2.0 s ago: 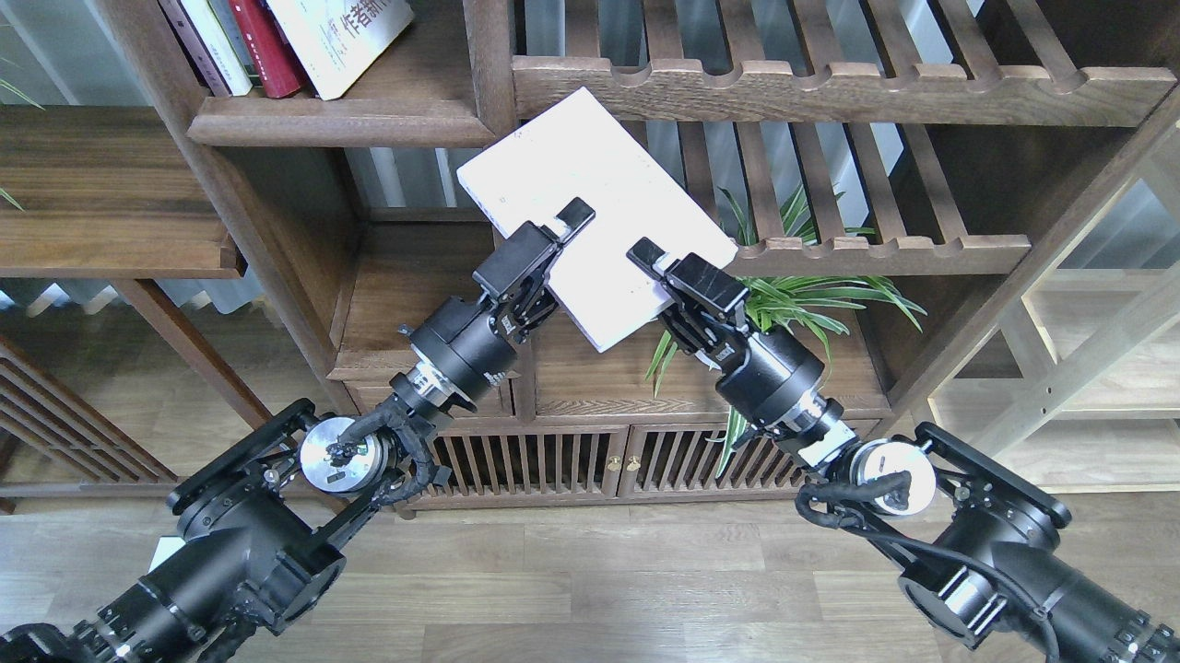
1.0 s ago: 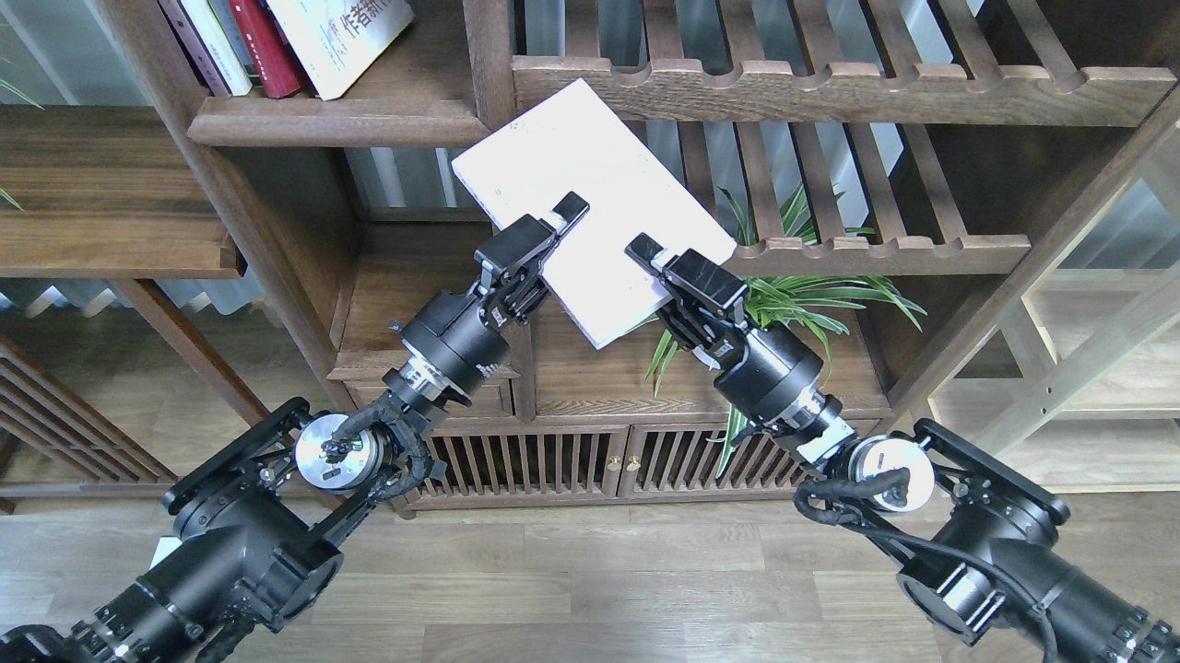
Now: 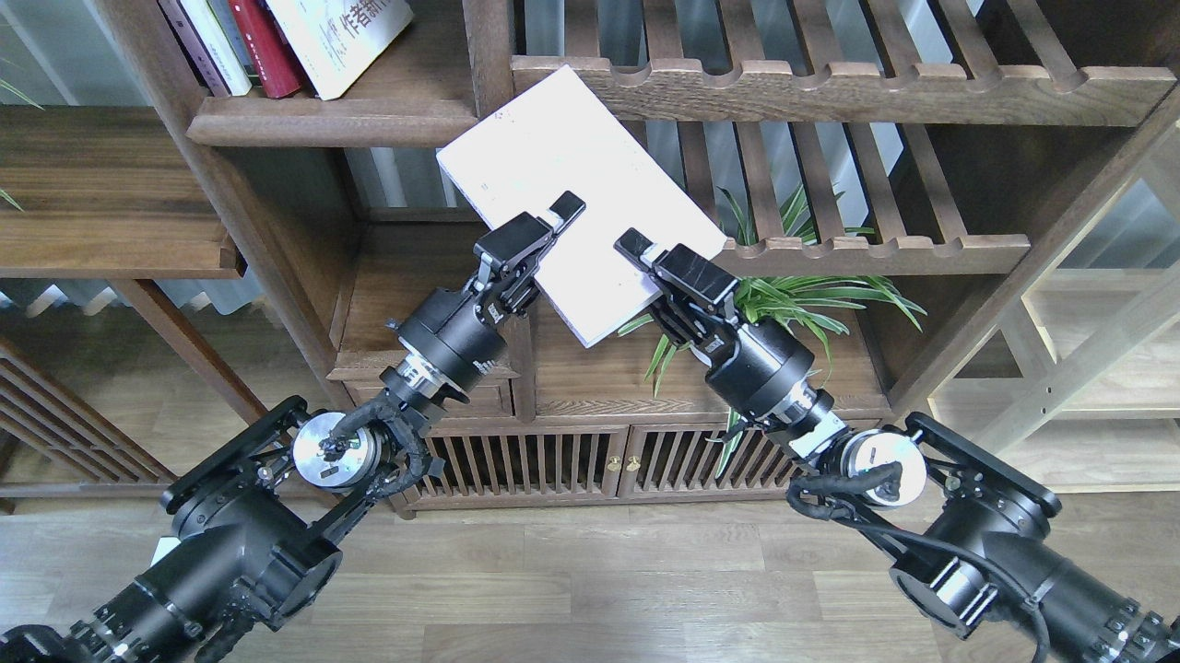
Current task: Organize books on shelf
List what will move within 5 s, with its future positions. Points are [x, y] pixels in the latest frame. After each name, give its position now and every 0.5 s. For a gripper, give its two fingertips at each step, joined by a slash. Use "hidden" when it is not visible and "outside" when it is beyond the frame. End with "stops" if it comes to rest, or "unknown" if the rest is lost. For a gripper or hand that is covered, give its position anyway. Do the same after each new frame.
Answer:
pale lavender-white book: [579, 201] [576, 201] [574, 204] [577, 232] [485, 239] [363, 198] [257, 112] [241, 40] [223, 7] [219, 0] [254, 0]
robot's left gripper: [594, 208]/[599, 212] [589, 208]/[591, 209] [590, 209]/[591, 210] [612, 242]/[613, 242] [505, 270]/[505, 270] [377, 217]/[378, 218] [278, 124]/[278, 124] [277, 32]/[277, 32] outside outside outside
robot's right gripper: [617, 243]/[615, 245] [647, 222]/[609, 256] [671, 198]/[608, 253] [727, 163]/[657, 212] [778, 116]/[703, 157] [782, 109]/[707, 154] [784, 124]/[710, 175] [777, 130]/[705, 182] [766, 141]/[696, 193] [777, 136]/[705, 187] [777, 143]/[707, 194]

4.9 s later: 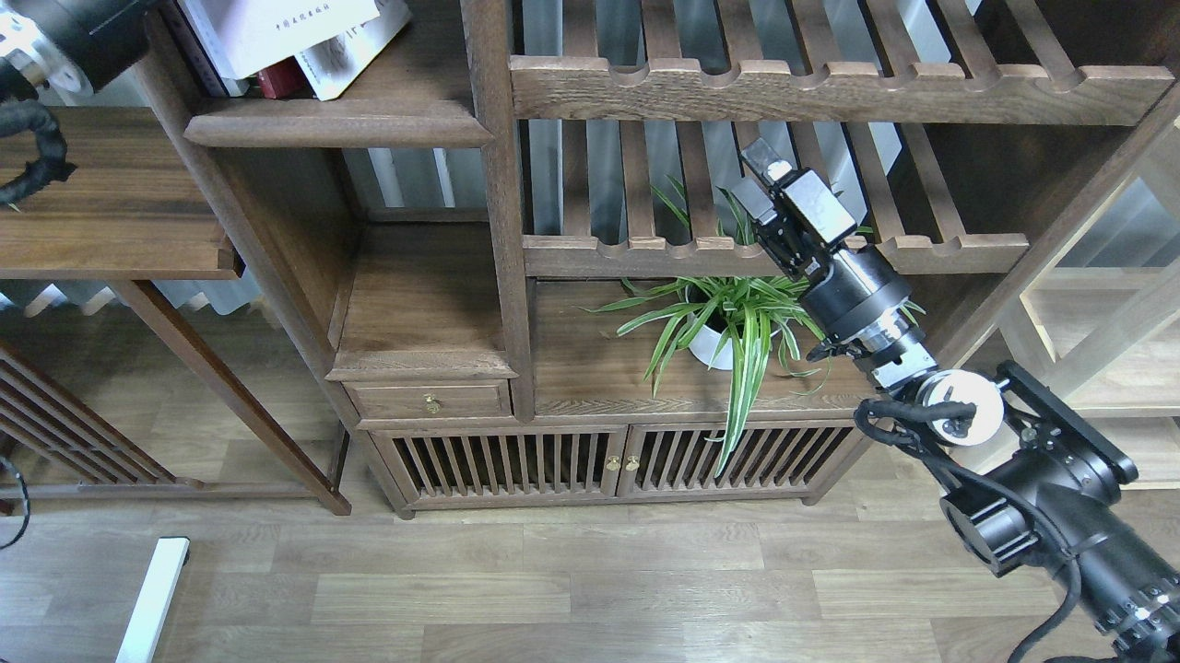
pale lavender-white book: [251, 0] [286, 0] [309, 0] [330, 0] [349, 0] [354, 0] [355, 0] [358, 0] [364, 0] [370, 0] [374, 0]
robot's right gripper: [777, 143]/[707, 194] [779, 141]/[708, 193] [788, 145]/[718, 196] [789, 148]/[719, 199] [794, 156]/[724, 207] [805, 162]/[735, 213] stops

